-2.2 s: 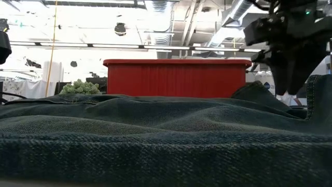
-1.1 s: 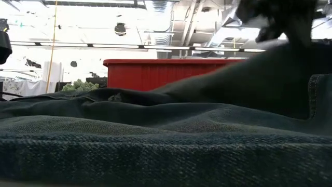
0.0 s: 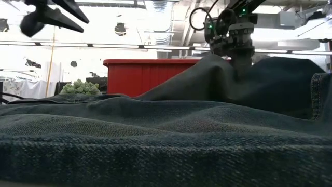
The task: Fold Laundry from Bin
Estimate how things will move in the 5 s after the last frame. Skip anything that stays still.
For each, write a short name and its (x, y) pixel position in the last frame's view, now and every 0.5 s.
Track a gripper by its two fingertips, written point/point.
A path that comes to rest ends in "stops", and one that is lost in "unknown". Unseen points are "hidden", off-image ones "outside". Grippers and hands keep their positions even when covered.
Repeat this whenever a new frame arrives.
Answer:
robot's left gripper: (89, 31)/(93, 24) (86, 69)/(94, 66) (93, 101)/(98, 100) (91, 108)/(94, 108) (81, 121)/(82, 121) (78, 105)/(78, 105) (63, 108)/(63, 108) stops
robot's right gripper: (235, 82)/(235, 83) (231, 80)/(231, 84) (226, 79)/(226, 84) (220, 78)/(220, 83) (217, 78)/(217, 83) (217, 81)/(218, 85) (221, 90)/(224, 90) (233, 59)/(234, 62) (297, 61)/(300, 67) (304, 97)/(309, 95) (307, 67)/(307, 67)

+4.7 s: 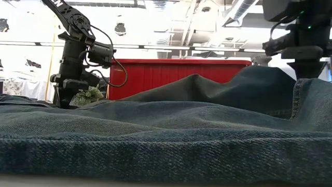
dark blue jeans: (174, 131) (181, 126) (176, 131) (173, 133) (174, 133) (171, 135) (171, 135) (171, 135) (171, 135) (173, 135) (175, 135)
robot's right gripper: (300, 99)/(301, 98) (280, 38)/(281, 38) (282, 68)/(282, 68) (276, 76)/(277, 75) (263, 60)/(264, 59) (254, 51)/(254, 51) (286, 72)/(283, 69) (297, 87)/(295, 82) (300, 86)/(300, 85) (259, 50)/(259, 50) (255, 44)/(255, 44)

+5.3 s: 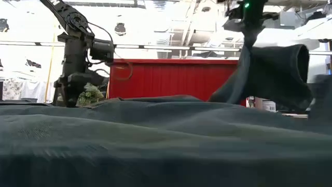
dark blue jeans: (177, 135) (172, 137) (169, 140) (168, 140) (170, 141) (171, 142) (171, 142) (171, 142) (172, 141) (173, 140) (174, 139)
robot's left gripper: (75, 110)/(75, 110) (72, 100)/(72, 100) (57, 97)/(58, 98) (68, 95)/(72, 95) (84, 74)/(87, 69) (103, 66)/(105, 59) (128, 69)/(127, 60) (128, 105)/(128, 99) (128, 116)/(128, 112) (127, 117)/(127, 113) (125, 118)/(125, 114)
robot's right gripper: (245, 54)/(245, 54) (237, 88)/(237, 88) (239, 93)/(239, 92) (232, 80)/(237, 76) (235, 62)/(247, 60) (261, 76)/(274, 71) (275, 98)/(286, 90) (281, 123)/(292, 116) (291, 114)/(291, 113) (263, 76)/(263, 76) (258, 49)/(258, 49)

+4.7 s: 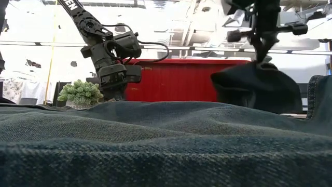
robot's right gripper: (256, 63)/(257, 63) (265, 51)/(266, 51) (273, 58)/(278, 57) (251, 44)/(260, 46) (246, 52)/(260, 55) (256, 62)/(267, 59) (256, 66)/(256, 62) (266, 69)/(265, 65) (260, 83)/(260, 78) (263, 85)/(263, 85) (287, 76)/(287, 76)

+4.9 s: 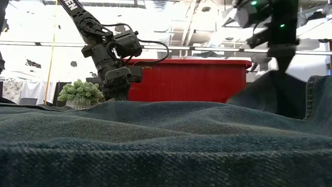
robot's left gripper: (128, 117)/(130, 114) (126, 118)/(128, 116) (129, 97)/(130, 92) (110, 101)/(112, 99) (100, 104)/(100, 104) (87, 110)/(84, 113) (77, 117)/(76, 118) (79, 106)/(79, 107) (84, 97)/(84, 97) stops
robot's right gripper: (286, 76)/(286, 76) (292, 79)/(292, 79) (305, 88)/(310, 86) (297, 89)/(309, 85) (295, 88)/(306, 83) (294, 88)/(305, 83) (294, 88)/(304, 82) (284, 82)/(294, 77) (260, 63)/(267, 60) (267, 83)/(275, 81) (263, 96)/(275, 95)

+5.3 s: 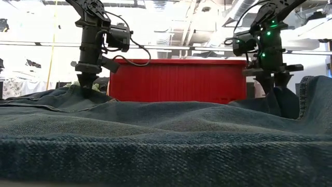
dark blue jeans: (168, 137) (167, 134) (165, 124) (163, 121) (160, 121) (158, 118) (155, 116) stops
robot's left gripper: (88, 97)/(88, 97) (84, 94)/(84, 95) (86, 74)/(86, 74) (80, 67)/(80, 67) (68, 62)/(68, 63) (53, 57)/(52, 57) stops
robot's right gripper: (269, 103)/(277, 102) (259, 88)/(259, 88) (260, 67)/(260, 67) (267, 64)/(267, 63) (271, 77)/(272, 77) (274, 76)/(280, 75) (248, 42)/(257, 41) (232, 59)/(235, 57) (241, 72)/(243, 71) (237, 84)/(238, 83) (237, 75)/(237, 75)

